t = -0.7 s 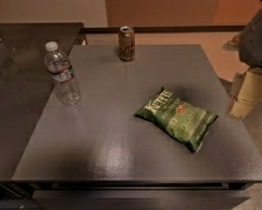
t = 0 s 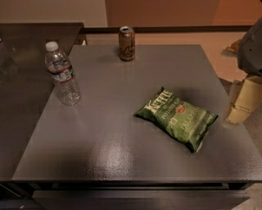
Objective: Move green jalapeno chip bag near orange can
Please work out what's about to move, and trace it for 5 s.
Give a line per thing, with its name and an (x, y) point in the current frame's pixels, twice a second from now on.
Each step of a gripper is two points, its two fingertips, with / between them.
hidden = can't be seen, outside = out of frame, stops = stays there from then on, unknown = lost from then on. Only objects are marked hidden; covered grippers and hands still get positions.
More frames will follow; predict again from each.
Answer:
green jalapeno chip bag: (177, 118) (177, 118) (177, 118) (177, 118) (177, 118) (176, 117) (176, 114) (178, 105) (180, 97) (177, 80) (172, 60)
robot gripper: (228, 125)/(222, 53) (216, 128)/(216, 62) (205, 132)/(210, 70) (193, 134)/(203, 77) (185, 134)/(195, 81) (180, 135)/(189, 87) (178, 132)/(183, 97) (179, 114)/(182, 102) (181, 102)/(183, 95) (178, 85)/(181, 78) (173, 65)/(176, 59)

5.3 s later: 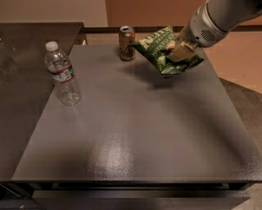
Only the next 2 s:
green jalapeno chip bag: (167, 52) (164, 50) (161, 53) (158, 58) (156, 63)
robot gripper: (169, 57)/(172, 51) (165, 55)/(168, 49) (162, 57)/(164, 51) (160, 61)/(161, 53) (158, 66)/(157, 56)

